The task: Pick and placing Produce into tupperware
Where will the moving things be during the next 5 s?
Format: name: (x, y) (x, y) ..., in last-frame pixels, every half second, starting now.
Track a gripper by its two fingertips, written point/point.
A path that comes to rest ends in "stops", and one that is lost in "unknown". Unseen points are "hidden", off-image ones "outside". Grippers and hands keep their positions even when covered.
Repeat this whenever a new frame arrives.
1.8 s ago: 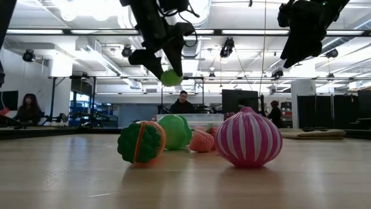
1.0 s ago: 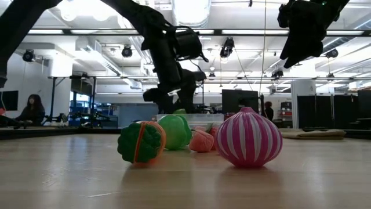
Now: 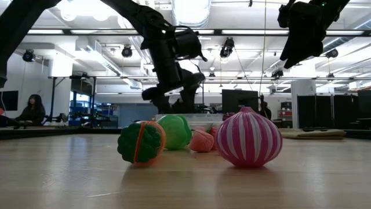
green toy bell pepper: (173, 132) (173, 132) (173, 132) (173, 132) (173, 132) (173, 132) (173, 132) (161, 110) (163, 67) (169, 76) (174, 100)
robot's left gripper: (174, 118)/(192, 114) (175, 64)/(182, 49) (175, 86)/(173, 74) (175, 115)/(170, 111) (181, 125)/(177, 125) (174, 133)/(170, 135) (181, 133)/(179, 134) (176, 114)/(173, 112) (171, 60)/(174, 53) (170, 93)/(179, 87) (180, 109)/(192, 105)

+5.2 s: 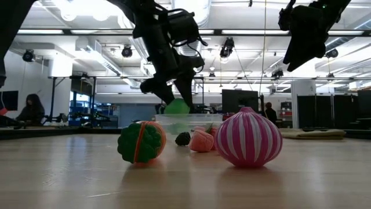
green toy bell pepper: (177, 110) (175, 111) (174, 115) (170, 125) stops
dark toy berry cluster: (183, 139) (183, 139) (183, 139) (183, 139) (183, 139) (183, 139) (183, 139) (183, 139) (183, 139) (183, 139) (185, 115)
robot's left gripper: (178, 110)/(190, 106) (176, 112)/(188, 108) (175, 111)/(187, 108) (167, 118)/(185, 115) (184, 79)/(188, 70) (185, 109)/(185, 109) (186, 121)/(186, 122) (186, 126)/(187, 128) (192, 139)/(194, 142) (190, 141)/(191, 143) (190, 132)/(190, 133)

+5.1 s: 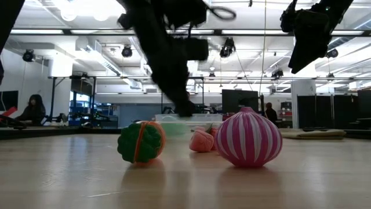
red toy strawberry: (216, 138) (216, 138) (216, 138) (216, 138) (216, 138) (216, 138) (216, 134) (214, 123) (211, 109) (209, 111) (210, 129)
salmon pink toy produce: (201, 141) (201, 141) (201, 141) (201, 141) (201, 141) (201, 141) (198, 141) (191, 141) (187, 141) stops
robot's left gripper: (192, 116)/(192, 116) (189, 105)/(191, 105) (181, 108)/(186, 107) (205, 88)/(203, 81) (194, 69)/(196, 61) (127, 37)/(127, 24) (99, 38)/(93, 24) (91, 42)/(83, 29) (91, 47)/(83, 36) (95, 55)/(88, 45) (105, 76)/(102, 66)
robot's right gripper: (290, 69)/(293, 74) (290, 69)/(293, 74) (290, 69)/(293, 74) (290, 69)/(293, 74) (295, 72)/(294, 82) (259, 85)/(256, 97) (219, 131)/(221, 132) (208, 150)/(212, 148) (197, 87)/(204, 92) (195, 113)/(203, 116) (189, 110)/(200, 114)

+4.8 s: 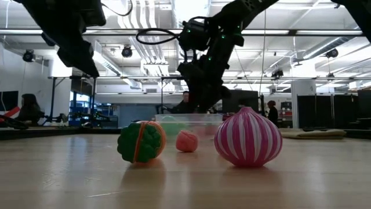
salmon pink toy produce: (187, 141) (187, 141) (187, 141) (188, 141) (189, 141) (191, 141) (190, 139) (185, 130) (182, 117) (190, 122) (197, 129)
robot's left gripper: (98, 75)/(93, 65) (129, 70)/(123, 54) (178, 108)/(174, 103) (190, 138)/(188, 139) (190, 140)/(189, 141) (195, 149)/(194, 152) (199, 144)/(199, 146) (198, 95)/(198, 93) (185, 105)/(187, 105) (188, 119)/(192, 120) (184, 66)/(187, 59)
robot's right gripper: (190, 113)/(198, 116) (203, 89)/(211, 95) (257, 64)/(260, 69) (279, 70)/(282, 76) (278, 72)/(281, 76) (278, 72)/(281, 77) (278, 72)/(281, 77) (278, 73)/(281, 77) (278, 72)/(282, 77) (279, 73)/(283, 77) (283, 75)/(284, 80)

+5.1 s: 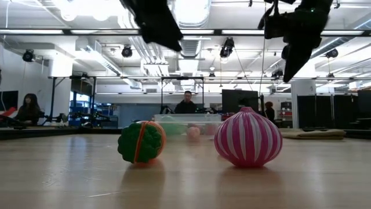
slim yellow toy produce: hidden hidden hidden hidden hidden hidden hidden hidden (206, 99) (204, 123) (203, 130)
robot's left gripper: (181, 51)/(183, 42) (134, 59)/(132, 41) (111, 58)/(104, 39) (102, 57)/(91, 41) (101, 60)/(90, 46) (103, 59)/(94, 46) (104, 59)/(94, 47) (104, 60)/(94, 48) (107, 59)/(98, 48) (112, 60)/(107, 51) (110, 64)/(102, 57)
robot's right gripper: (287, 76)/(285, 82) (301, 102)/(284, 108) (263, 104)/(244, 111) (252, 139)/(234, 140) (248, 144)/(234, 141) (249, 153)/(239, 148) (244, 151)/(239, 148) (228, 116)/(227, 117) (205, 98)/(206, 99) (202, 117)/(204, 118) (219, 82)/(216, 88)

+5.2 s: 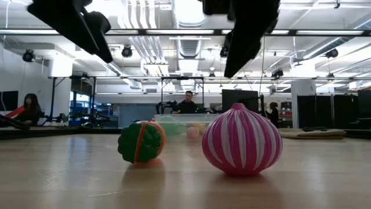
purple striped toy onion: (242, 141) (242, 141) (242, 141) (235, 142) (199, 144) (216, 139) (221, 139) (217, 141) (216, 134) (211, 111) (190, 46)
robot's left gripper: (110, 60)/(97, 52) (91, 28)/(72, 10) (93, 37)/(70, 15) (96, 31)/(72, 6) (95, 33)/(71, 9) (92, 37)/(68, 16) stops
robot's right gripper: (229, 70)/(227, 79) (277, 28)/(269, 57) (287, 62)/(272, 88) (280, 88)/(261, 110) (244, 125)/(240, 135) (185, 110)/(190, 130) (219, 151)/(214, 149) (188, 144)/(198, 144) (215, 159)/(216, 152) (212, 130)/(213, 132) (185, 46)/(196, 53)

